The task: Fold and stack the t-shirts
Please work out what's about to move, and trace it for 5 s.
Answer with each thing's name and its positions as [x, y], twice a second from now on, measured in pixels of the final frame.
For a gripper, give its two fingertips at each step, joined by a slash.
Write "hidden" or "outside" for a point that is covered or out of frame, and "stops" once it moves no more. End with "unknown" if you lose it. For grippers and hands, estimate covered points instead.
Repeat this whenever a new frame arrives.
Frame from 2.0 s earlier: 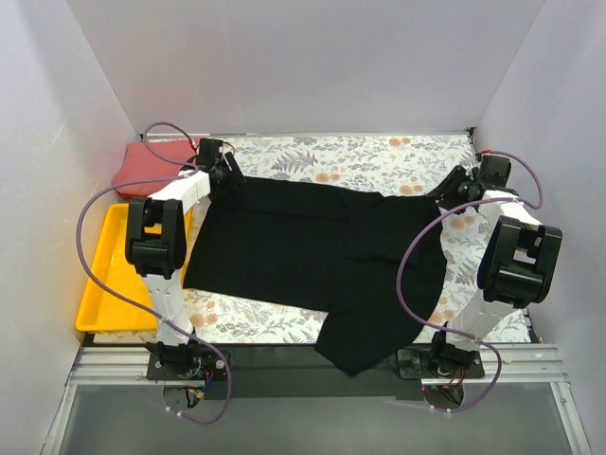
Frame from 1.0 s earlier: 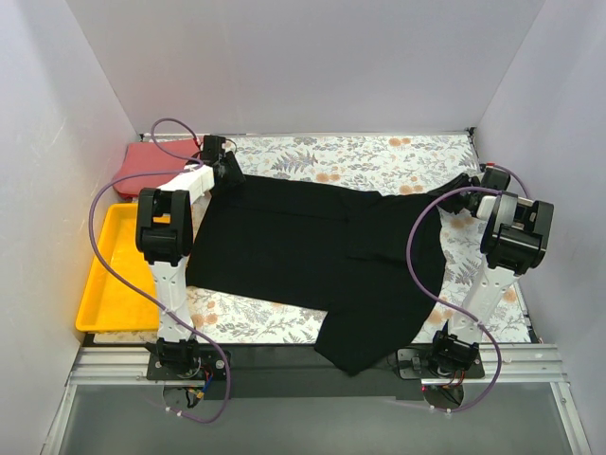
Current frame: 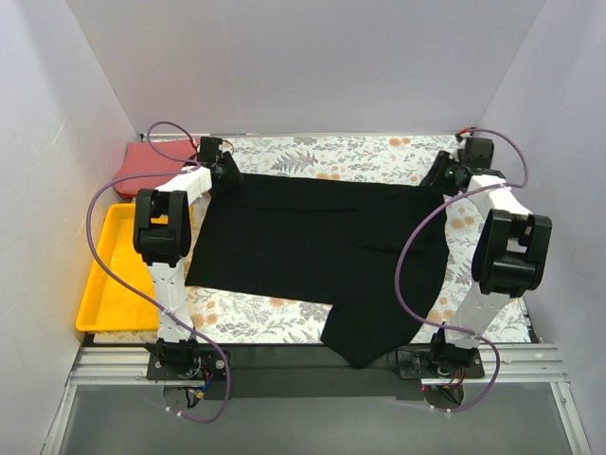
robot's right gripper: [421, 184]/[431, 188] [410, 243]/[425, 251] [413, 244]/[414, 244] [418, 237]/[418, 237] [421, 242]/[421, 242] [418, 243]/[418, 243] [399, 275]/[407, 281] [429, 203]/[440, 213] [435, 189]/[442, 198] [432, 194]/[437, 201] [431, 194]/[436, 202]

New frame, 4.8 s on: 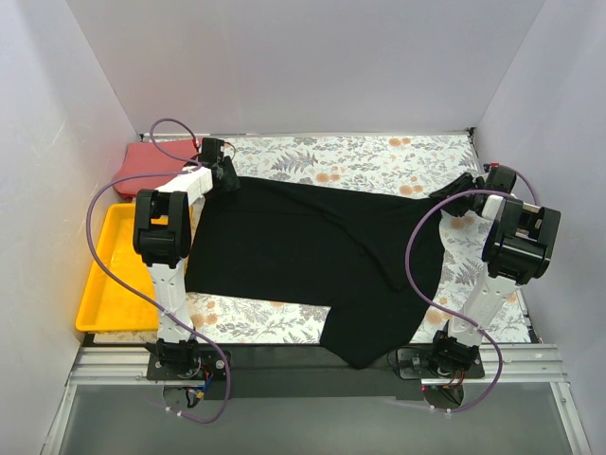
black t-shirt: [324, 254] [324, 254] [324, 252] [329, 246] [328, 245] [330, 244] [333, 244] [339, 244] stops
robot's left gripper: [216, 196]/[233, 189] [216, 196]/[233, 189] [215, 196]/[232, 190] [215, 194]/[233, 188] [207, 194]/[227, 185] [204, 208]/[222, 199] [206, 211]/[223, 201] [213, 213]/[227, 203] stops
robot's right gripper: [431, 195]/[436, 202] [431, 193]/[435, 200] [435, 196]/[435, 196] [442, 186]/[442, 186] [442, 171]/[451, 176] [396, 241]/[407, 244] [427, 232]/[435, 240] [397, 214]/[407, 215] [372, 227]/[378, 225] [375, 227]/[381, 226] [377, 231]/[377, 231]

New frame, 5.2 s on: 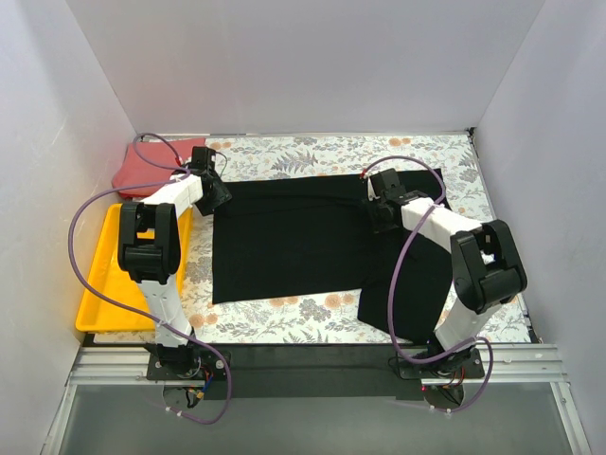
robot's left gripper: [213, 211]/[226, 203] [213, 208]/[226, 200] [218, 212]/[226, 206] [218, 202]/[220, 201] [216, 199]/[218, 198] [216, 206]/[218, 205] [215, 194]/[217, 193] [215, 194]/[217, 193] [215, 193]/[218, 192] [211, 216]/[228, 206] [221, 191]/[232, 184]
robot's right gripper: [378, 227]/[378, 227] [374, 233]/[374, 233] [373, 235]/[373, 235] [375, 235]/[375, 235] [379, 235]/[379, 235] [381, 244]/[381, 244] [388, 234]/[388, 234] [388, 230]/[388, 230] [389, 228]/[389, 228] [383, 227]/[396, 224] [421, 192]/[426, 194]

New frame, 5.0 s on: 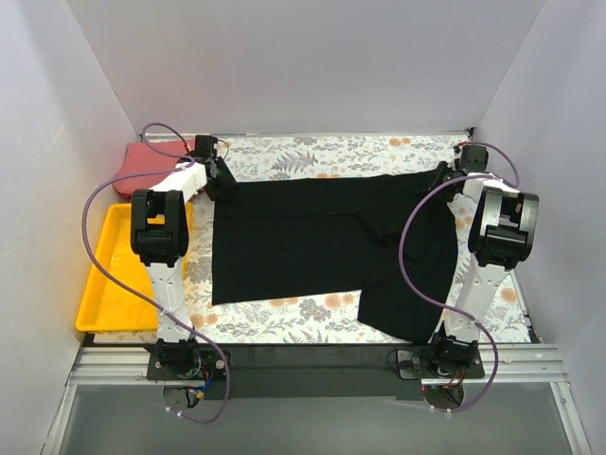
black t-shirt: [342, 245] [347, 233] stops
robot's left gripper: [224, 196]/[234, 189] [230, 178]/[239, 171] [226, 177]/[246, 165] [237, 198]/[262, 189] [222, 238]/[247, 230] stops
robot's right gripper: [421, 192]/[426, 195] [437, 181]/[441, 185] [445, 180]/[455, 185] [377, 215]/[392, 212] [381, 234]/[389, 231] [386, 229]/[390, 227] [385, 230]/[389, 227] [379, 223]/[379, 223] [365, 228]/[376, 222] [423, 235]/[433, 239] [419, 238]/[423, 242]

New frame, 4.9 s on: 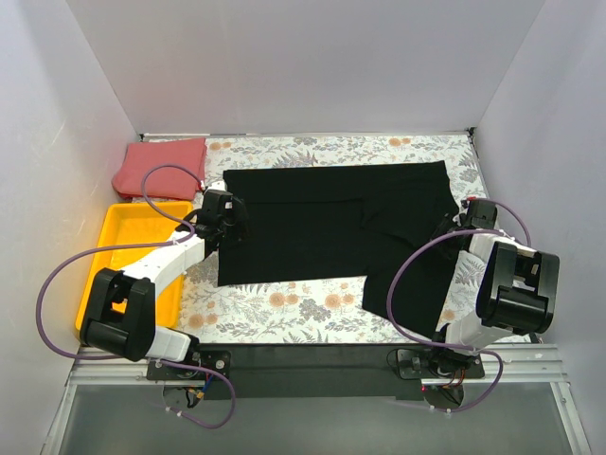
robot's left gripper: [225, 236]/[250, 230] [225, 236]/[250, 230] [225, 237]/[250, 230] [225, 237]/[250, 230] [225, 237]/[250, 230] [226, 238]/[250, 231] [232, 234]/[255, 226] [231, 211]/[252, 201] [209, 223]/[234, 210] [200, 261]/[220, 250] [206, 257]/[222, 249]
robot's right gripper: [420, 244]/[424, 247] [424, 242]/[428, 245] [418, 241]/[421, 245] [420, 244]/[420, 244] [428, 245]/[428, 245] [427, 244]/[434, 249] [412, 224]/[419, 227] [407, 211]/[414, 214] [412, 198]/[428, 205] [409, 249]/[431, 258] [411, 249]/[434, 257]

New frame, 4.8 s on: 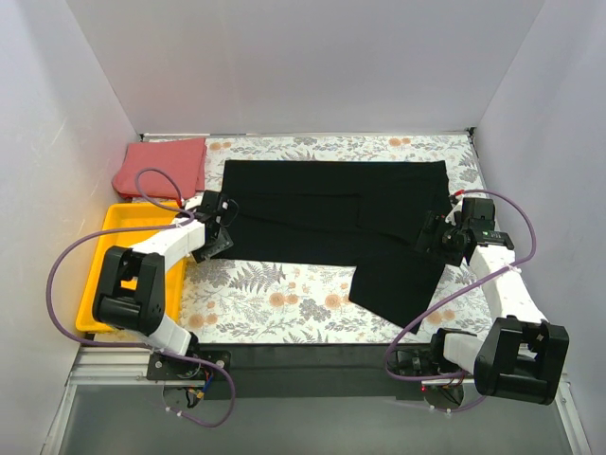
black t-shirt: [344, 224] [344, 224] [344, 225] [343, 225] [343, 226] [345, 228] [346, 221] [345, 209] stops
robot's left gripper: [205, 258]/[221, 249] [214, 254]/[220, 250] [216, 253]/[218, 252] [216, 259]/[218, 258] [217, 259]/[219, 258] [213, 255]/[215, 254] [210, 240]/[212, 238] [215, 224]/[217, 222] [216, 218]/[218, 216] stops
robot's right gripper: [410, 248]/[433, 256] [417, 249]/[440, 258] [445, 256]/[460, 263] [439, 255]/[450, 261] [445, 262]/[447, 263] [449, 266]/[449, 266] [454, 242]/[454, 242] [453, 215]/[453, 215] [449, 218]/[449, 218] stops

